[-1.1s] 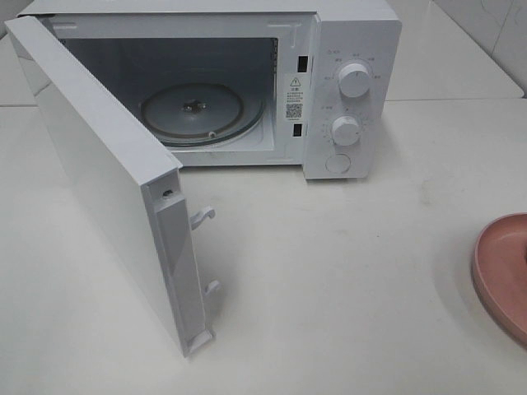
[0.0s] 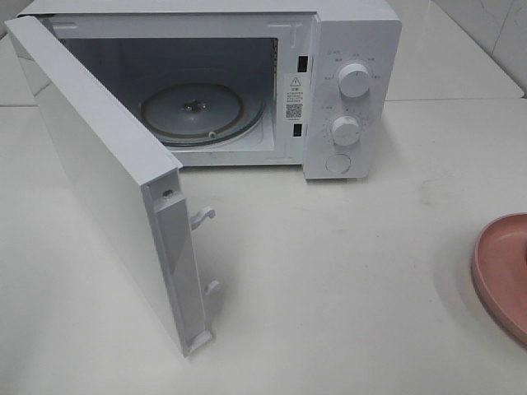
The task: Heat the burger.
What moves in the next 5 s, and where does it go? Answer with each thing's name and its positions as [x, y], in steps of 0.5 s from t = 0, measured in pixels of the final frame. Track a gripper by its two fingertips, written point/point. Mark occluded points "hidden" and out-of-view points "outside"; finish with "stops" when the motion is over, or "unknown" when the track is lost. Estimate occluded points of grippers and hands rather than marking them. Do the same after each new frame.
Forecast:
white microwave door: [122, 179] [122, 179] [122, 179] [122, 179] [122, 179] [127, 175] [152, 152] [168, 129] [173, 112] [171, 106] [170, 100]
black robot gripper: outside outside outside outside [14, 149]/[11, 144] [78, 165]/[68, 159] [137, 152]/[127, 147] [185, 127]/[177, 122] [225, 105]/[214, 100] [241, 97]/[231, 93] [257, 89]/[247, 85]

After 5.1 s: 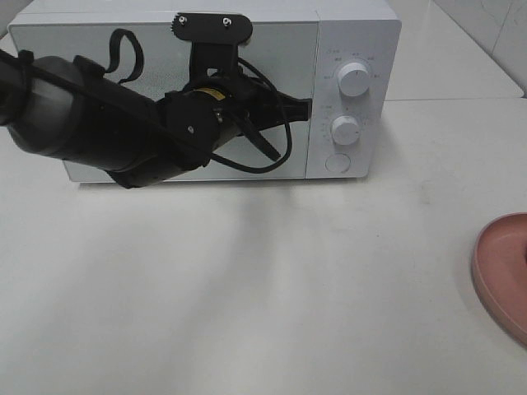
black robot gripper: [260, 87]/[250, 83] [265, 82]/[255, 78] [257, 140]/[245, 133] [250, 227]/[237, 216] [203, 250]/[188, 239] [95, 235]/[2, 216] outside outside outside outside outside

